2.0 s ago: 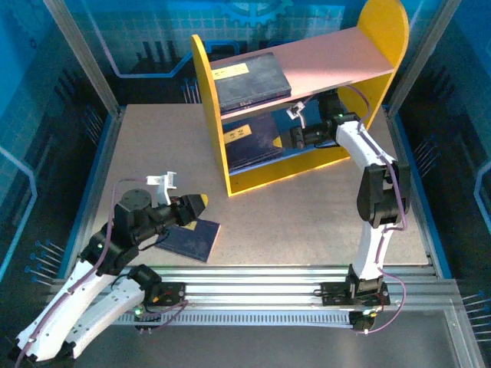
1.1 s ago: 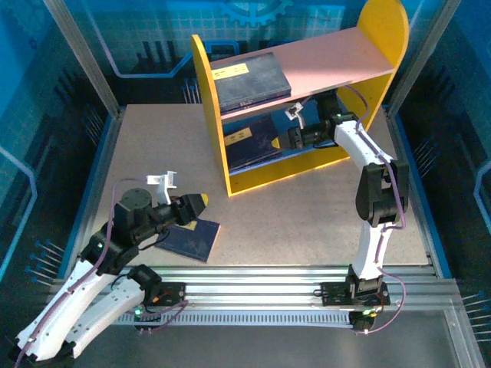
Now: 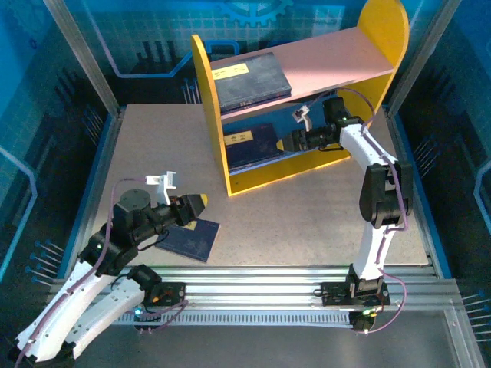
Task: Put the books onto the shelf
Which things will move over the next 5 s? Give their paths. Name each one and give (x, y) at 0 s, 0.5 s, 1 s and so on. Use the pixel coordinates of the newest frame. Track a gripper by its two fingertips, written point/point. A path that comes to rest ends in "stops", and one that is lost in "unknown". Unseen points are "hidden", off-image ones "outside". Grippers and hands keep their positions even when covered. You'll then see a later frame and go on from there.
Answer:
robot's left gripper: (200, 198)/(206, 197) (200, 198)/(206, 197) (200, 198)/(206, 197) (199, 198)/(206, 197) (199, 198)/(206, 197) (194, 200)/(203, 199) (182, 211)/(193, 206) (170, 223)/(182, 214) (164, 226)/(175, 216) (160, 233)/(170, 222) (157, 236)/(168, 223)
robot's right gripper: (277, 146)/(283, 145) (276, 145)/(282, 144) (272, 144)/(278, 143) (272, 144)/(278, 143) (276, 146)/(282, 145) (280, 151)/(288, 151) (291, 170)/(302, 170) (266, 204)/(278, 201) (242, 226)/(254, 221) (226, 237)/(237, 231) (220, 244)/(231, 237)

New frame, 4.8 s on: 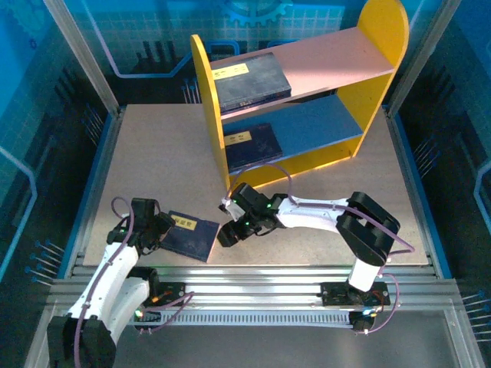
dark blue book with yellow label: (188, 235) (188, 235) (188, 235) (197, 234) (210, 231) (229, 226) (245, 222) (244, 222) (242, 223) (238, 223) (236, 224)
robot's left gripper: (158, 235)/(169, 223) (157, 236)/(167, 224) (157, 240)/(167, 228) (167, 237)/(176, 227) (180, 237)/(189, 228) (203, 234)/(214, 227) (220, 234)/(233, 227) (203, 230)/(216, 222) (208, 234)/(222, 227) (209, 232)/(223, 225) (203, 234)/(217, 227)
robot's right gripper: (221, 242)/(232, 235) (219, 245)/(230, 238) (219, 246)/(230, 238) (221, 244)/(233, 237) (228, 239)/(241, 233) (248, 229)/(261, 226) (273, 220)/(287, 218) (267, 224)/(279, 222) (254, 235)/(264, 232) (260, 231)/(267, 229) (261, 231)/(266, 230)

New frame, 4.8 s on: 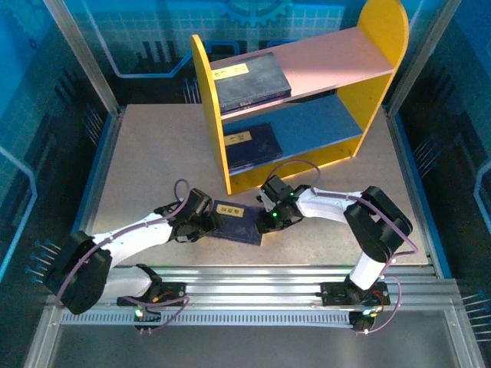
dark blue book with yellow label: (238, 223) (233, 225) (229, 227) (226, 224) (221, 220) (222, 220) (222, 220) (217, 221) (214, 221) (212, 218) (204, 210)
robot's left gripper: (204, 231)/(218, 224) (198, 242)/(211, 233) (200, 245)/(214, 237) (196, 241)/(210, 231) (198, 203)/(210, 194) (191, 215)/(204, 205) (196, 228)/(208, 218) (200, 234)/(213, 224) (201, 234)/(214, 224) (201, 225)/(209, 220) (204, 218)/(206, 216)
robot's right gripper: (261, 231)/(266, 230) (260, 231)/(264, 230) (252, 232)/(256, 231) (250, 233)/(254, 232) (235, 246)/(239, 245) (245, 234)/(251, 233) (245, 220)/(253, 218) (244, 218)/(249, 216) (237, 230)/(239, 229) (233, 230)/(236, 229) (232, 232)/(238, 230)

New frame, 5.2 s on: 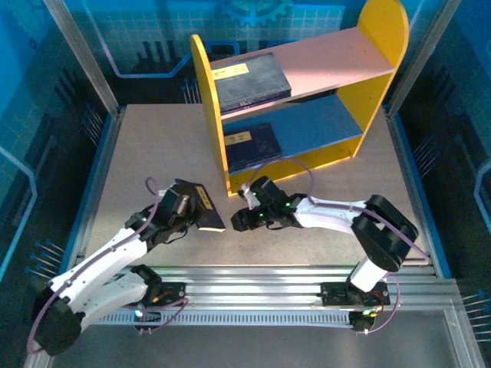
dark blue book with yellow label: (199, 205) (199, 199) (207, 193) (207, 193) (207, 194) (210, 194) (218, 188) (234, 185) (250, 190) (250, 195) (249, 195)
robot's left gripper: (197, 210)/(199, 209) (199, 204)/(201, 203) (207, 202)/(208, 201) (207, 203)/(208, 202) (204, 203)/(206, 202) (206, 205)/(208, 204) (194, 212)/(204, 205) (184, 202)/(197, 194) (195, 199)/(209, 192) (211, 197)/(223, 190) (219, 196)/(227, 192)
robot's right gripper: (233, 224)/(242, 221) (222, 220)/(233, 222) (218, 214)/(227, 219) (215, 215)/(223, 222) (216, 215)/(220, 219) (225, 215)/(226, 216) (237, 202)/(238, 202) (260, 198)/(261, 198) (275, 204)/(275, 204) stops

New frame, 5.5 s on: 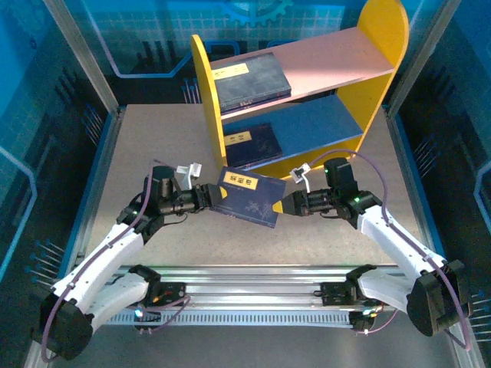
dark blue book with yellow label: (249, 197) (252, 195) (259, 195) (264, 195) (268, 194) (271, 189) (270, 187) (271, 185) (274, 174) (272, 157) (268, 149)
robot's left gripper: (222, 196)/(226, 193) (227, 192)/(228, 192) (236, 193)/(237, 192) (236, 191)/(237, 191) (244, 192)/(245, 192) (247, 191)/(248, 190) (245, 189)/(247, 189) (225, 185)/(235, 185) (196, 189)/(208, 189) (195, 193)/(208, 192) (193, 195)/(207, 194)
robot's right gripper: (275, 208)/(275, 208) (275, 205)/(277, 205) (280, 201)/(284, 203) (284, 200)/(288, 206) (286, 202)/(289, 207) (287, 202)/(289, 206) (288, 200)/(289, 201) (290, 197)/(291, 198) (294, 187)/(295, 187) (291, 168)/(291, 168) (284, 154)/(284, 154)

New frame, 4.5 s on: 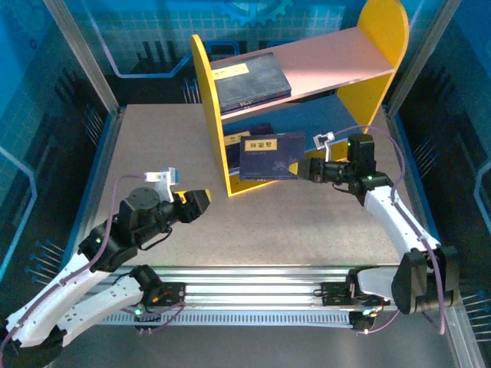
dark blue book with yellow label: (272, 157) (268, 149) (264, 141) (260, 133) (257, 135) (253, 138) stops
robot's right gripper: (291, 168)/(291, 168) (284, 154)/(285, 154) (280, 146)/(280, 146) (278, 141)/(279, 141) (274, 146)/(275, 146) (271, 147)/(271, 147) stops

